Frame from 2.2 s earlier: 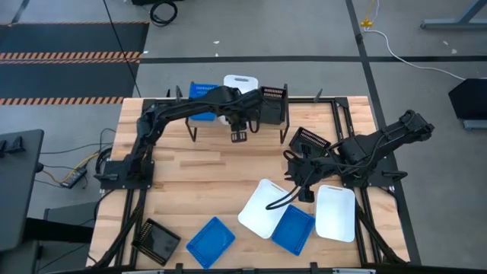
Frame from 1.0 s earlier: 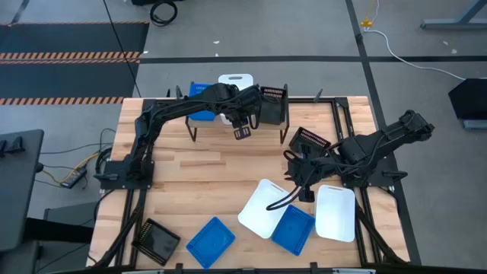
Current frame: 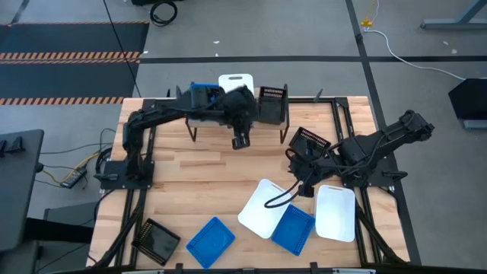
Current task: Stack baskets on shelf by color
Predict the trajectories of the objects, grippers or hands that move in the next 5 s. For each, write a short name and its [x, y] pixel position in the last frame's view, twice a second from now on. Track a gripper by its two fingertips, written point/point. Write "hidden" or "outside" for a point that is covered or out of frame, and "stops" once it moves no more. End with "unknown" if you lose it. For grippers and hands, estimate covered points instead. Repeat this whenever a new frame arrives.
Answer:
black slotted basket: [310, 145] [310, 145] [310, 145] [310, 145] [309, 145] [305, 150] [301, 156] [296, 158] stops
robot's left gripper: [251, 124]/[252, 127] [241, 142]/[241, 143] [228, 148]/[228, 150] [227, 151]/[227, 153] [212, 138]/[212, 139] [200, 127]/[200, 129] stops
robot's right gripper: [289, 172]/[290, 168] [295, 172]/[296, 168] [290, 175]/[291, 171] [295, 163]/[296, 159] [305, 158]/[309, 151] [309, 160]/[314, 152] [294, 172]/[298, 165] [291, 173]/[294, 164] [297, 181]/[299, 171] [298, 181]/[300, 172] [297, 180]/[297, 179]

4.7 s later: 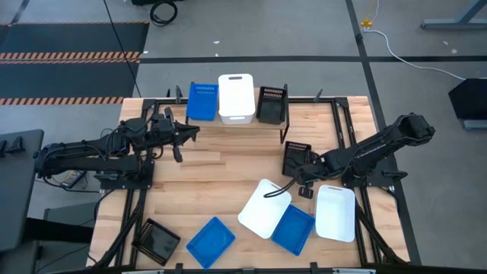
black slotted basket: [297, 159] [296, 162] [282, 142] [273, 107] [271, 102] stops
robot's left gripper: [200, 127]/[200, 129] [200, 127]/[200, 129] [200, 127]/[200, 129] [200, 127]/[200, 129] [200, 127]/[200, 129] [200, 127]/[200, 129] [200, 127]/[200, 129] [200, 126]/[200, 128] [200, 127]/[201, 130] [205, 153]/[204, 157] [202, 187]/[203, 191]
robot's right gripper: [298, 179]/[299, 175] [297, 179]/[297, 178] [285, 159]/[285, 159] [275, 128]/[275, 128] [274, 117]/[274, 117] [276, 118]/[277, 116] [276, 117]/[278, 110] [274, 129]/[275, 121] [286, 163]/[288, 156] [283, 171]/[285, 163] [281, 161]/[284, 154]

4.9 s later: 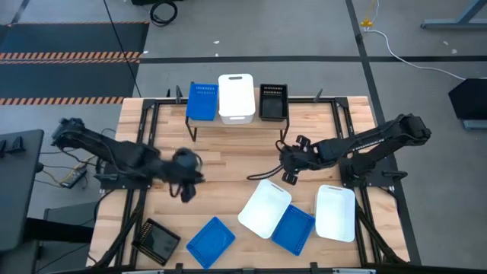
white plastic basket: [265, 209] [265, 209] [265, 209] [265, 209] [265, 209] [265, 209] [265, 209] [266, 206] [270, 195] [271, 190] [271, 190]
robot's left gripper: [204, 177]/[205, 181] [203, 232]/[201, 238] [201, 258]/[198, 266] [202, 258]/[197, 271] [202, 255]/[198, 267] [213, 235]/[211, 245] stops
robot's right gripper: [283, 163]/[286, 155] [278, 159]/[281, 152] [278, 160]/[281, 153] [279, 182]/[280, 175] [279, 184]/[280, 177] [281, 190]/[282, 183] [290, 197]/[292, 189] [284, 195]/[286, 187] [284, 172]/[287, 165] [281, 201]/[282, 192] [278, 218]/[278, 209]

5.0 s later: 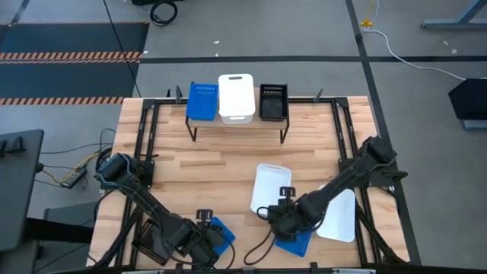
white plastic basket: [271, 190] [269, 183] [261, 190] [245, 155] [235, 97] [236, 87] [236, 83] [237, 89] [238, 94] stops
robot's left gripper: [213, 233]/[212, 244] [213, 234]/[213, 244] [212, 233]/[212, 243] [213, 233]/[212, 243] [213, 234]/[213, 244] [218, 225]/[221, 234] [220, 224]/[223, 233] [221, 224]/[224, 233] [221, 224]/[223, 233] [205, 242]/[203, 252] [206, 254]/[204, 265]
robot's right gripper: [278, 218]/[278, 209] [273, 209]/[274, 203] [273, 214]/[273, 214] [261, 182]/[261, 181] [249, 127]/[249, 126] [249, 107]/[249, 107] [249, 107]/[249, 106] [252, 110]/[252, 105] [253, 119]/[252, 113] [262, 134]/[262, 129] [251, 163]/[250, 157]

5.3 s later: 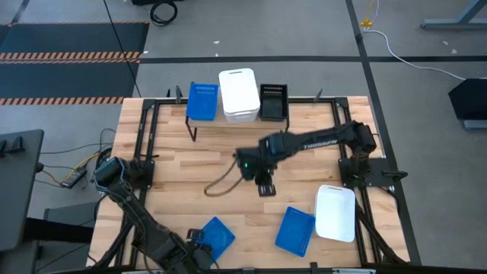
blue slotted basket: [211, 242] [211, 242] [211, 242] [212, 240] [213, 238] [208, 228] [206, 186] [203, 144] [201, 101] [200, 90] [200, 89]
robot's left gripper: [202, 258]/[199, 269] [202, 257]/[200, 268] [198, 259]/[195, 270] [202, 250]/[198, 260] [198, 248]/[194, 257] [199, 244]/[199, 245] [204, 213]/[203, 213] [201, 165]/[201, 165] [199, 124]/[199, 124] [197, 106]/[197, 106] [199, 109]/[199, 109]
robot's right gripper: [258, 185]/[257, 180] [242, 212]/[240, 206] [243, 231]/[241, 225] [244, 235]/[243, 229] [240, 231]/[239, 225] [241, 233]/[240, 227] [242, 233]/[240, 227] [243, 232]/[241, 226] [236, 216]/[235, 210] [233, 205]/[231, 199] [235, 205]/[233, 199]

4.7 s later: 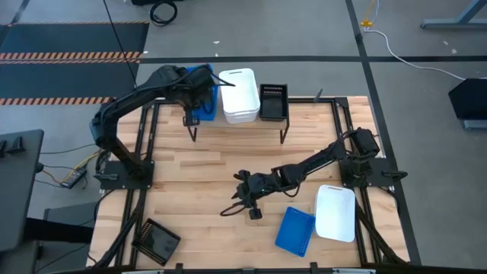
blue slotted basket: [199, 85] [201, 91] [202, 95] [202, 95] [202, 96] [203, 96] [204, 96] [203, 95] [204, 94] [202, 97] [202, 99]
robot's left gripper: [197, 106]/[197, 106] [198, 111]/[198, 111] [199, 111]/[199, 114] [198, 108]/[198, 111] [199, 110]/[199, 113] [196, 107]/[196, 108] [196, 108]/[196, 111] [197, 108]/[197, 113] [196, 104]/[197, 107] [194, 113]/[194, 116] [194, 114]/[195, 116]

